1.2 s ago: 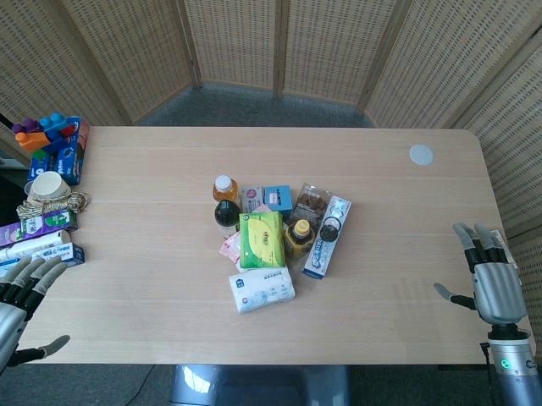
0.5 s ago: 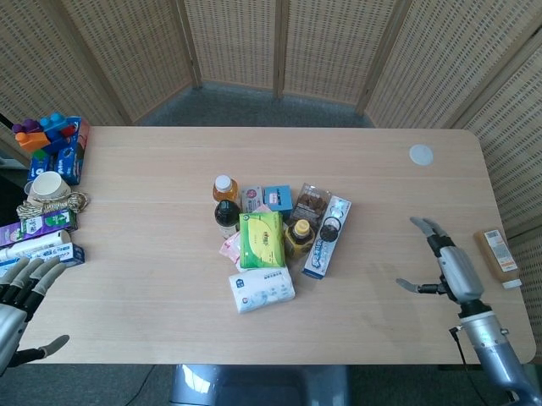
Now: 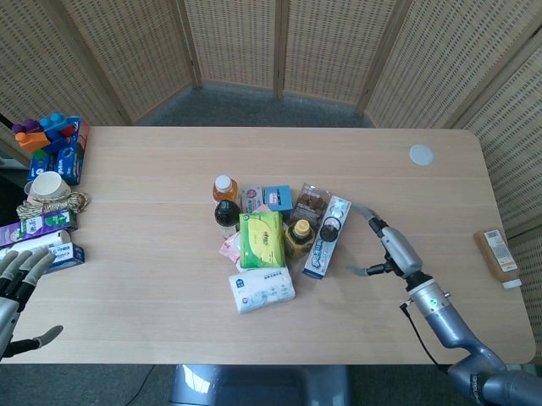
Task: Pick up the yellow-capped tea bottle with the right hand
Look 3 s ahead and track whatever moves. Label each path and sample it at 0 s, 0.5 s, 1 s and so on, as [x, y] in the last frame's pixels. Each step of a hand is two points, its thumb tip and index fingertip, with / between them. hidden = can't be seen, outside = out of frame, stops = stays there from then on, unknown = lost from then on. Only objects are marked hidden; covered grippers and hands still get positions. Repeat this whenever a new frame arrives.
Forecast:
right robot hand: [347, 267]/[351, 207] [317, 263]/[320, 203] [299, 256]/[303, 198] [288, 249]/[294, 200] [289, 243]/[294, 212] [292, 242]/[298, 218] [293, 236]/[299, 212]

